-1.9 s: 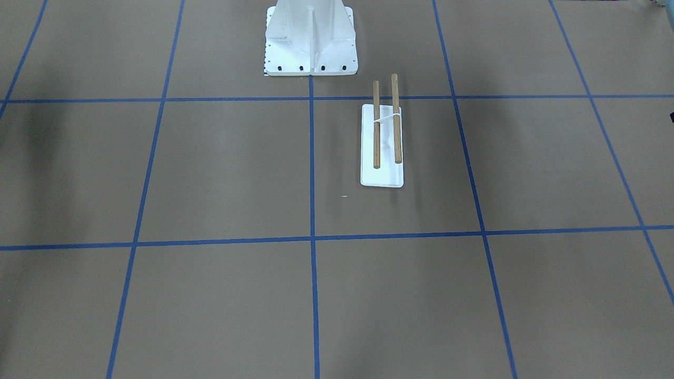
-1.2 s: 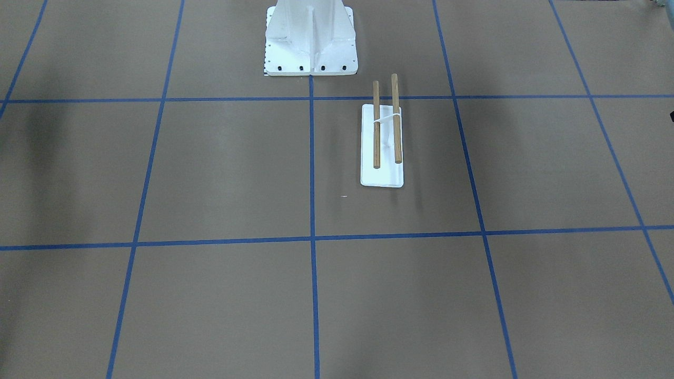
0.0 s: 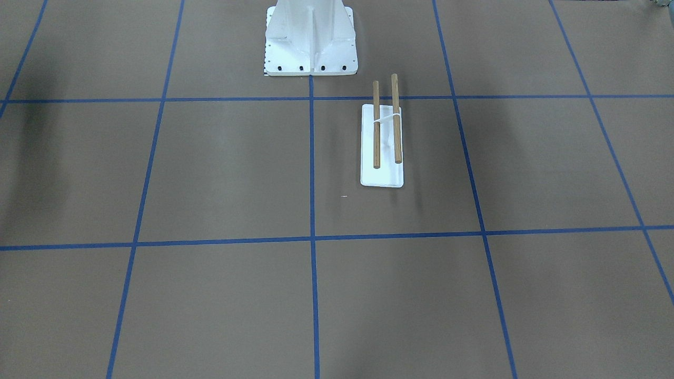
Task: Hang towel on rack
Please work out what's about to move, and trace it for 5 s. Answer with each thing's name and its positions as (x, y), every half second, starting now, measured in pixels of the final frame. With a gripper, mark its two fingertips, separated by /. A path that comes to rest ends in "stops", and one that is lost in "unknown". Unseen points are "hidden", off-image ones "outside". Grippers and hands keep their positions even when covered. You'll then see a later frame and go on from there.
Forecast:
blue towel: hidden hidden hidden hidden hidden hidden (5, 180) (36, 186) (96, 198) (176, 197) (245, 193)
robot's left gripper: outside outside outside outside outside outside outside outside outside/(672, 160) (620, 191)/(577, 185) (493, 179)/(460, 186)
robot's right gripper: outside outside outside outside outside outside outside outside (53, 174)/(53, 174) (156, 168)/(156, 168) (242, 165)/(242, 165)

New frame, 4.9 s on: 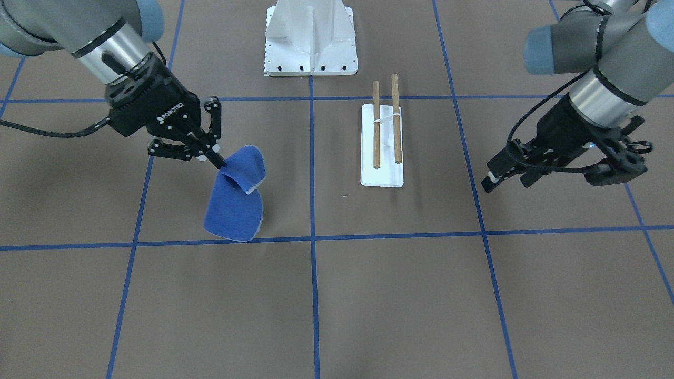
blue towel: (236, 196) (268, 186) (301, 177) (317, 172) (320, 170) (323, 169) (328, 168) (333, 167) (339, 167) (346, 160) (353, 149)
robot's left gripper: (525, 184)/(489, 188) (425, 161)/(395, 175) (389, 151)/(359, 166) (370, 146)/(344, 157) (364, 145)/(340, 153) (360, 144)/(339, 152) (354, 146)/(342, 150) (347, 147)/(346, 147) (346, 145)/(345, 145) (345, 136)/(345, 136) (351, 111)/(351, 112)
robot's right gripper: (222, 166)/(221, 166) (280, 156)/(280, 156) (313, 141)/(312, 141) (324, 135)/(324, 136) (328, 133)/(328, 133) (330, 131)/(330, 131) (330, 132)/(330, 132) (329, 133)/(329, 133) (328, 135)/(315, 143) (302, 142)/(261, 165) (244, 177)/(197, 194)

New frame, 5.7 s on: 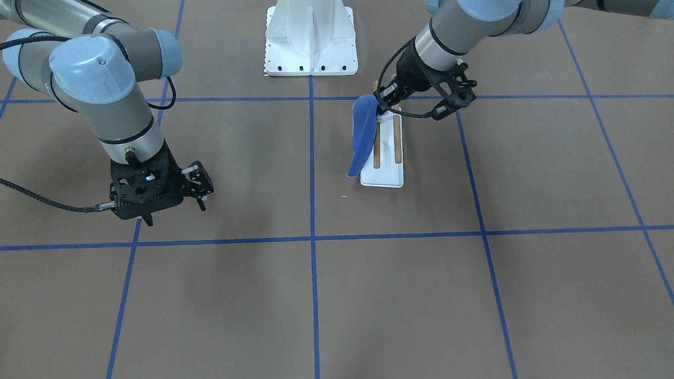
blue towel: (363, 134) (375, 136) (387, 138) (395, 140) (390, 141) (385, 142) stops
robot's left gripper: (381, 113)/(380, 114) (415, 127)/(414, 128) (445, 139)/(444, 139) (453, 151)/(450, 153) (475, 149)/(444, 161) (536, 163)/(495, 167) (647, 173)/(596, 172) outside outside outside outside
robot's right gripper: (201, 209)/(153, 223) (192, 215)/(144, 229) (176, 224)/(126, 238) (152, 231)/(101, 245) (111, 246)/(57, 261) (20, 259)/outside outside outside outside stops

